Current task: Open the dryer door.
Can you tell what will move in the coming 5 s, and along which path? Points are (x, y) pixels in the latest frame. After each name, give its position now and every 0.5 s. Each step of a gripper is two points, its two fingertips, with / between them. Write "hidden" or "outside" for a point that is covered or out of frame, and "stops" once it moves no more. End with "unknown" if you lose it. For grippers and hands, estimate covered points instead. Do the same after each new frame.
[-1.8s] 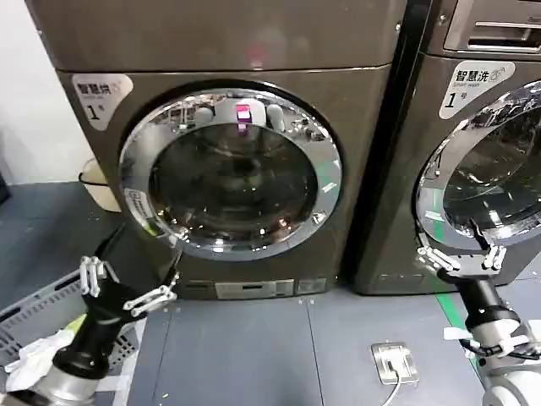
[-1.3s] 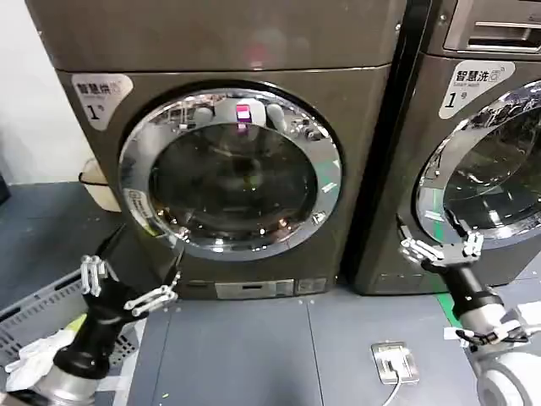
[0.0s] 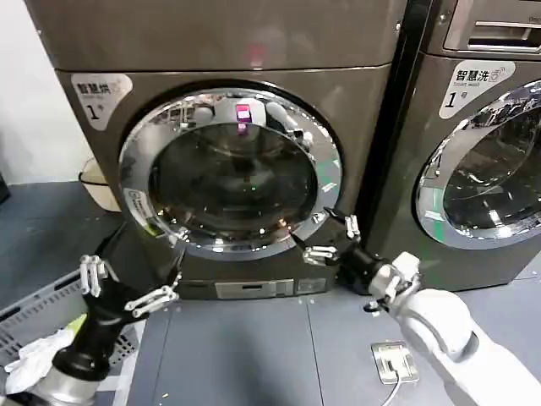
left gripper: (126, 222)/(186, 247) (125, 222)/(185, 248) (124, 222)/(184, 249) (122, 224)/(183, 250) (120, 227)/(181, 251) (118, 227)/(180, 251) (117, 226)/(179, 249) (114, 225)/(178, 248) (112, 224)/(176, 248) (110, 225)/(173, 249) (106, 225)/(170, 250)
right gripper: (289, 233)/(324, 207) (266, 226)/(299, 201) (240, 222)/(274, 196) (218, 221)/(252, 193) (197, 220)/(231, 192) (177, 220)/(212, 191) (156, 220)/(194, 189) (139, 225)/(177, 196) (127, 223)/(163, 196) (119, 223)/(153, 196) (115, 227)/(149, 199)

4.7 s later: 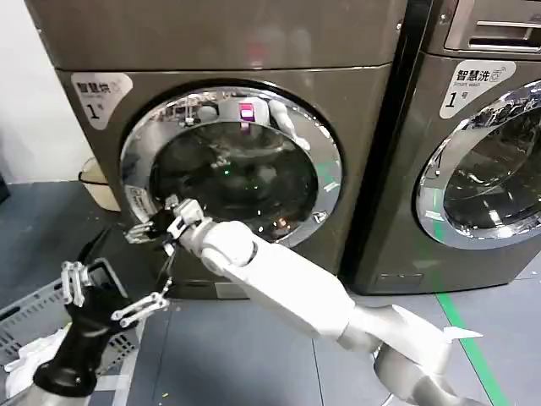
round chrome-rimmed glass dryer door: (231, 176) (231, 176) (231, 176) (230, 178) (229, 182) (226, 189) (225, 193) (224, 196) stops
left gripper: (109, 226)/(172, 250) (104, 225)/(168, 250) (100, 228)/(166, 250) (75, 234)/(139, 254) (49, 236)/(112, 254) (30, 231)/(92, 249) (32, 225)/(91, 243) (14, 221)/(74, 237) (5, 220)/(66, 235) (2, 216)/(63, 230) (16, 207)/(71, 223)
right gripper: (117, 224)/(150, 197) (114, 228)/(149, 200) (115, 230)/(150, 200) (116, 233)/(149, 201) (113, 242)/(145, 206) (112, 255)/(142, 214) (128, 275)/(152, 226) (139, 291)/(155, 240) (121, 298)/(136, 246) (115, 311)/(127, 256) (143, 332)/(146, 270)

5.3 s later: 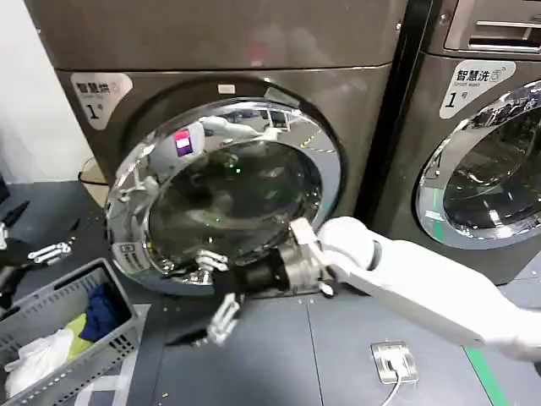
round chrome-rimmed glass dryer door: (224, 199) (223, 199) (225, 205) (231, 220) (236, 235) (251, 250) (271, 264) (325, 272) (385, 276) (433, 267) (447, 247)
left gripper: (28, 201)/(79, 219) (66, 183)/(109, 211) (99, 175)/(135, 212) (123, 181)/(155, 225) (148, 187)/(175, 238) (175, 193)/(202, 253) (220, 210)/(240, 276) (270, 222)/(290, 284) (321, 232)/(340, 287) (368, 235)/(384, 289) (399, 233)/(420, 285)
right gripper: (165, 344)/(162, 277) (244, 338)/(236, 263) (300, 326)/(292, 250) (322, 305)/(319, 236) (345, 284)/(347, 223) (397, 276)/(409, 218) (509, 286)/(517, 233) outside outside outside outside

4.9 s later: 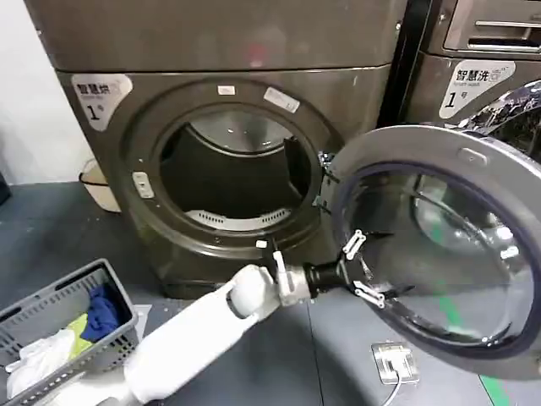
round chrome-rimmed glass dryer door: (446, 250) (451, 234) (452, 231) (446, 210) stops
left gripper: (395, 234)/(415, 287) (418, 228)/(439, 280) (423, 224)/(447, 274) (407, 222)/(432, 276) (275, 224)/(309, 258) (152, 254)/(187, 271) (96, 290)/(128, 296) (78, 325)/(112, 306) (69, 337)/(102, 311) (61, 345)/(95, 316) (54, 352)/(88, 321)

